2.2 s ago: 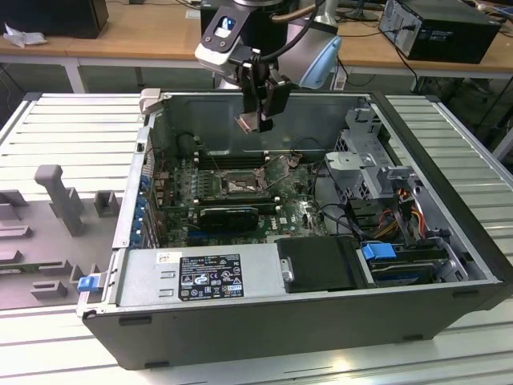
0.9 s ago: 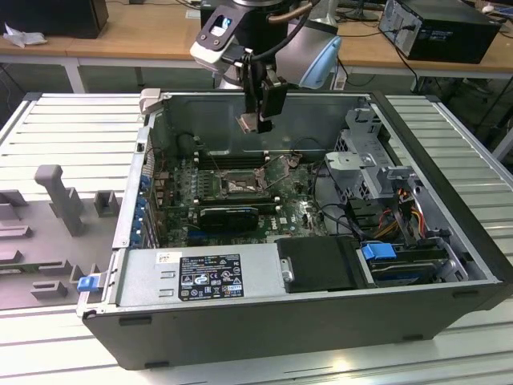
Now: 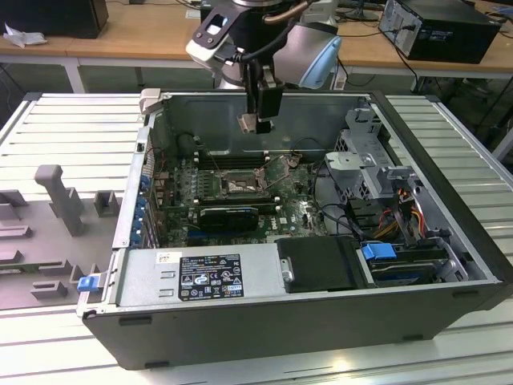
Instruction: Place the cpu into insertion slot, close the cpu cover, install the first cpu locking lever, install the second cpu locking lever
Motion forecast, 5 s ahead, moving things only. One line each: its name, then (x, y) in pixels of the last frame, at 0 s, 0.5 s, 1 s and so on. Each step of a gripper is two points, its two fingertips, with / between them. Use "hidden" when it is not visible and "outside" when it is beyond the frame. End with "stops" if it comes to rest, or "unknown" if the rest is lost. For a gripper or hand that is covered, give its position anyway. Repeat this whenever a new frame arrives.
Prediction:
silver cpu chip: (256, 123) (256, 123) (256, 123) (257, 124) (257, 124) (257, 126) (257, 130) (256, 136) (255, 141) (254, 145) (254, 148)
gripper: (262, 143)/(254, 126) (262, 144)/(255, 126) (261, 144)/(256, 127) (260, 145)/(257, 128) (260, 146)/(258, 129) (260, 147)/(257, 130) (259, 151)/(257, 133) (258, 157)/(257, 140) (257, 162)/(255, 145) (257, 166)/(255, 148) (257, 168)/(255, 150)

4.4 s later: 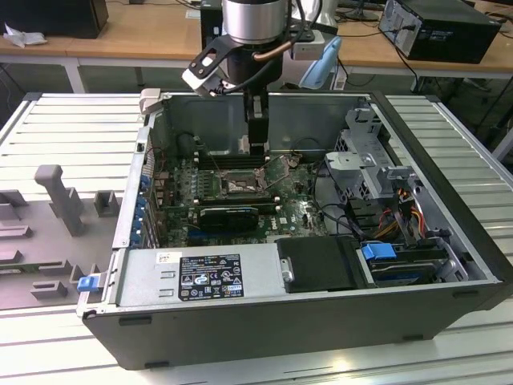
silver cpu chip: (254, 144) (254, 147) (254, 150) (253, 153) (253, 155) (251, 159) (250, 162) (249, 165) (247, 169) (245, 172) (243, 175)
gripper: (257, 166)/(255, 148) (257, 168)/(255, 150) (256, 170)/(255, 153) (256, 173)/(254, 155) (256, 176)/(254, 159) (255, 178)/(253, 161) (253, 182)/(252, 165) (252, 187)/(250, 170) (251, 191)/(249, 173) (248, 194)/(246, 177) (245, 195)/(243, 178)

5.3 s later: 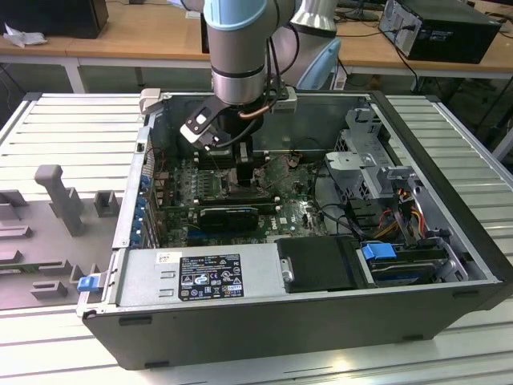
gripper: (244, 195)/(242, 179) (244, 198)/(241, 182) (243, 200)/(242, 183) (244, 200)/(242, 184) (244, 200)/(242, 184) (244, 201)/(242, 182) (244, 198)/(242, 180) (243, 191)/(243, 185) (243, 186)/(243, 186) (244, 184)/(244, 184) (250, 183)/(250, 183)

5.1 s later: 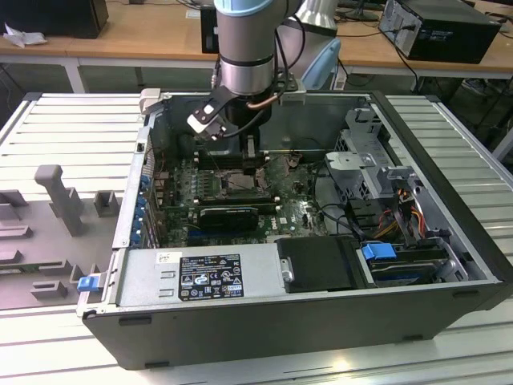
metal cpu cover: (275, 169) (275, 169) (275, 169) (275, 169) (275, 169) (275, 169) (275, 169) (275, 169) (268, 171) (257, 175) (246, 179)
gripper: (250, 183)/(250, 183) (251, 173)/(251, 172) (262, 166)/(262, 166) (269, 167)/(269, 167) (278, 168)/(278, 168) (284, 170)/(284, 170) (292, 169)/(292, 169) (299, 171)/(299, 170) (298, 174)/(298, 174) (293, 175)/(293, 174) (291, 175)/(291, 175)

